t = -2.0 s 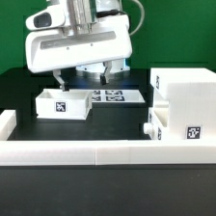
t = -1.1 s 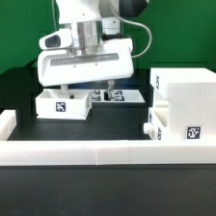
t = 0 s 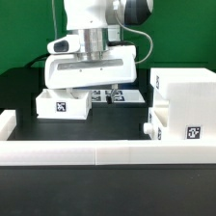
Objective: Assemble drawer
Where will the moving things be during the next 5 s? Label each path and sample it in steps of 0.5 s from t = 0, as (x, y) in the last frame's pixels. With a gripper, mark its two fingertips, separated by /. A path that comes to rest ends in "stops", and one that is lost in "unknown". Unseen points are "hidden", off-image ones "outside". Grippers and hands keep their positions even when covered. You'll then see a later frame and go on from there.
white drawer with knob: (64, 103) (69, 104) (71, 104) (77, 103) (84, 102) (89, 102) (94, 102) (100, 102) (105, 103) (112, 103) (122, 105)
gripper: (78, 106)/(106, 104) (87, 105)/(96, 105) (91, 105)/(93, 105) (97, 103)/(99, 103) (104, 96)/(106, 96) (101, 98)/(103, 98) (99, 98)/(100, 97) (99, 97)/(99, 96) (100, 97)/(100, 96) (103, 98)/(103, 98) (108, 100)/(108, 99)

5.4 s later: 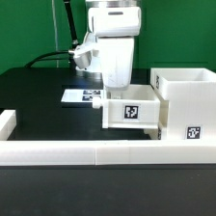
white drawer with knob: (130, 107) (133, 107) (135, 107) (138, 107) (139, 107) (140, 107) (142, 107) (145, 107) (146, 107) stops
gripper: (114, 102)/(114, 101) (115, 102)/(115, 101) (113, 103)/(113, 102) (119, 102)/(119, 102) (121, 103)/(120, 102) (121, 104)/(121, 103) (124, 103)/(124, 103) (128, 103)/(127, 103) (129, 103)/(129, 103) (131, 101)/(128, 94) (116, 83)/(114, 75)

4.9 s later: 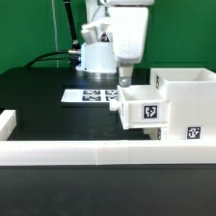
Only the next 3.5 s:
white drawer with knob: (147, 107) (147, 107) (147, 107) (147, 107) (153, 106) (164, 106) (180, 106) (184, 105)
gripper: (124, 85)/(121, 77) (92, 89)/(92, 81) (94, 109)/(93, 97) (107, 117)/(105, 104) (112, 118)/(109, 105) (132, 116)/(126, 103) (149, 115)/(141, 102) (151, 114)/(143, 101)

